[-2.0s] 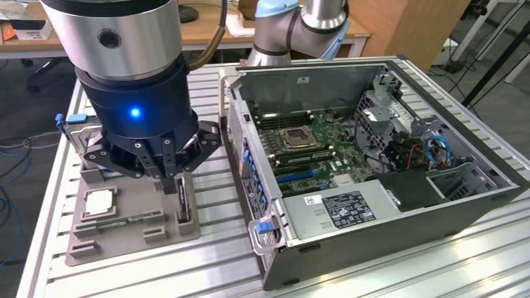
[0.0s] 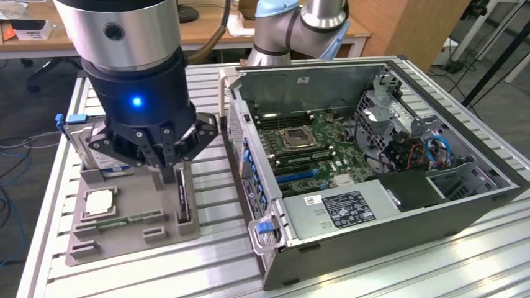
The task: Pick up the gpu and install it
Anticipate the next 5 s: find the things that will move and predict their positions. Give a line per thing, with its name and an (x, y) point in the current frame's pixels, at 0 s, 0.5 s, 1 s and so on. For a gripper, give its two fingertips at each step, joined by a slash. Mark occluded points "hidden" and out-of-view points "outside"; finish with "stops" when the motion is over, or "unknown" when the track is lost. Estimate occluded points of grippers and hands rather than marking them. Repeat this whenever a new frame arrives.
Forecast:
black two-finger gripper: (166, 183)/(172, 182) (166, 174)/(172, 173) (172, 169)/(178, 168) (178, 167)/(184, 166) (185, 166)/(190, 165) (180, 167)/(186, 166) (176, 168)/(181, 167) (175, 164)/(181, 163) stops

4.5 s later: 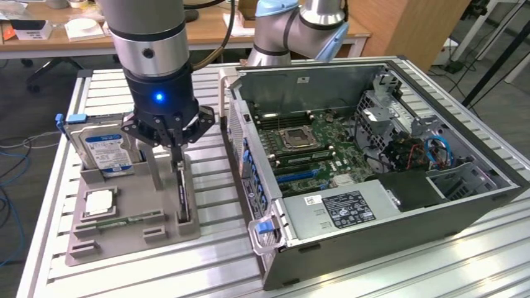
black two-finger gripper: (175, 161)/(181, 161) (173, 161)/(183, 160) (171, 161)/(185, 160) (169, 161)/(187, 160) (167, 161)/(189, 159) (166, 161)/(190, 159) (165, 161)/(191, 159) (165, 163)/(192, 160) (165, 165)/(192, 162) (166, 168)/(193, 165) (167, 171)/(193, 169)

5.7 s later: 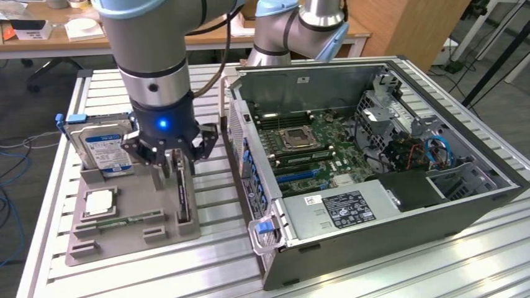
black two-finger gripper: (167, 177)/(193, 175) (168, 181)/(193, 179) (168, 185)/(193, 182) (169, 189)/(194, 186) (169, 191)/(194, 188) (171, 191)/(193, 189) (175, 191)/(190, 189) stops

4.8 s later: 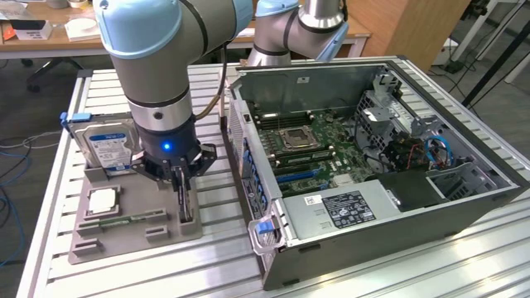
graphics card: (184, 190) (184, 190) (183, 188) (181, 184) (180, 180) (178, 174) (177, 167) (176, 160) (175, 156) (174, 152) (173, 147)
black two-finger gripper: (176, 191)/(189, 190) (176, 191)/(189, 190) (176, 189)/(188, 188) (174, 184)/(187, 182) (173, 178)/(186, 177) (171, 172)/(185, 171) (169, 165)/(183, 163) (168, 157)/(182, 156) (167, 154)/(182, 152) (166, 149)/(181, 148) (165, 144)/(181, 142)

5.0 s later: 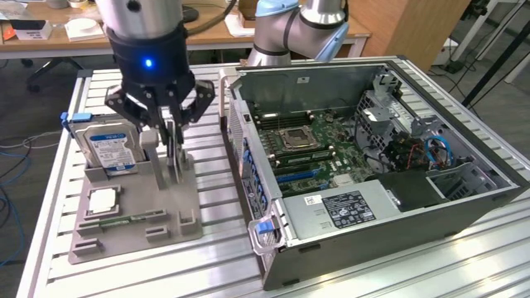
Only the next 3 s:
graphics card: (173, 147) (172, 138) (171, 130) (174, 122) (176, 115) (178, 108) (180, 101)
black two-finger gripper: (165, 144)/(181, 142) (163, 133)/(179, 132) (162, 124)/(179, 123) (165, 119)/(182, 117) (167, 114)/(184, 112) (170, 108)/(187, 106) (172, 103)/(190, 101)

